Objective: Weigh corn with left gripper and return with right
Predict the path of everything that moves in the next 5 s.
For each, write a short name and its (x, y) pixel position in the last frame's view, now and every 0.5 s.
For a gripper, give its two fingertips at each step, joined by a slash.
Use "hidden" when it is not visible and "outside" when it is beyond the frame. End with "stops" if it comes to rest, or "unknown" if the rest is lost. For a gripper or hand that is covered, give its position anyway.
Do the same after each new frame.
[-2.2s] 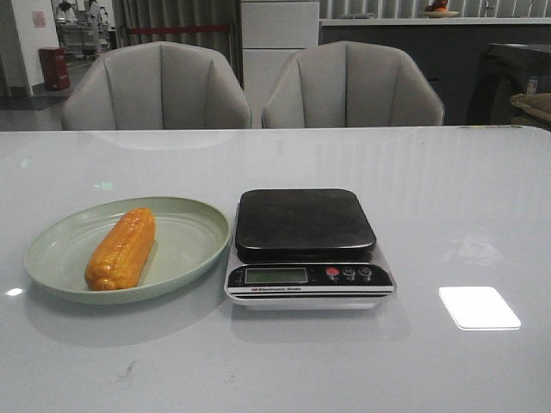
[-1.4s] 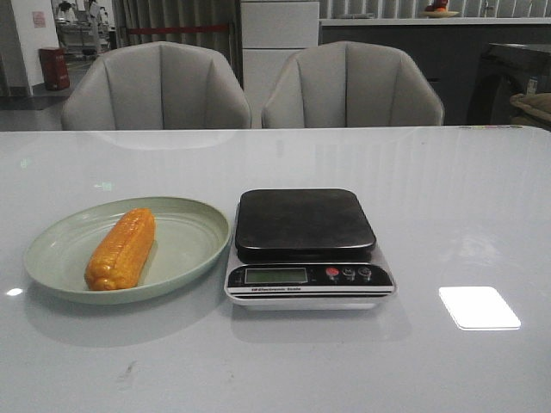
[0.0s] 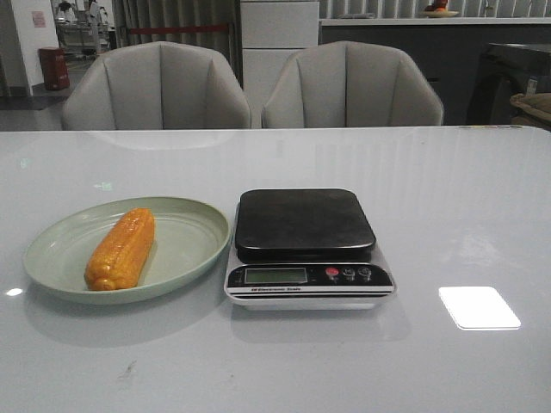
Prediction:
orange corn cob: (121, 250) (121, 250) (121, 250) (121, 250) (121, 250) (139, 229) (201, 190) (278, 190) (303, 207) (311, 208) (309, 208)
robot's left gripper: outside outside outside (44, 185)/(107, 187) (94, 247)/(153, 248) (109, 293)/(154, 293) (202, 209)/(231, 208) (289, 223)/(320, 220) (291, 233)/(348, 224) (249, 140)/(308, 127) (40, 44)/(94, 25)

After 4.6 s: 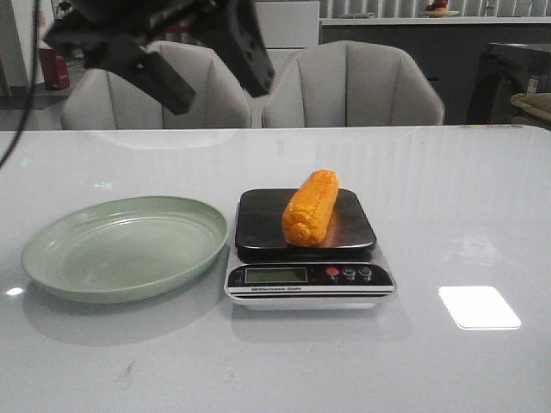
orange corn cob: (310, 208) (308, 208) (308, 208) (308, 208) (308, 208) (308, 208) (308, 208) (308, 208) (308, 208) (292, 208) (188, 208)
robot's left gripper: (213, 113)/(272, 99) outside/(1, 15) outside stops
robot's right gripper: outside outside outside outside outside outside (521, 108)/outside (305, 116)/(380, 132) (275, 198)/(344, 206) (280, 244)/(330, 250) (180, 199)/(229, 206)

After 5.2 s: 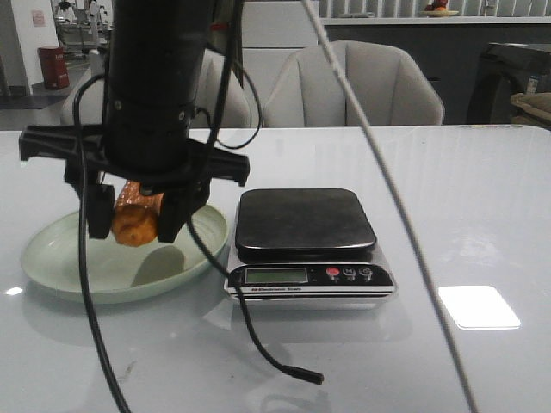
orange corn cob: (140, 208) (121, 250) stops
robot's right gripper: (110, 235)/(165, 240) (79, 275)/(143, 284) (122, 210)/(191, 214) (218, 127)/(285, 117) (312, 55)/(389, 50) outside outside outside stops

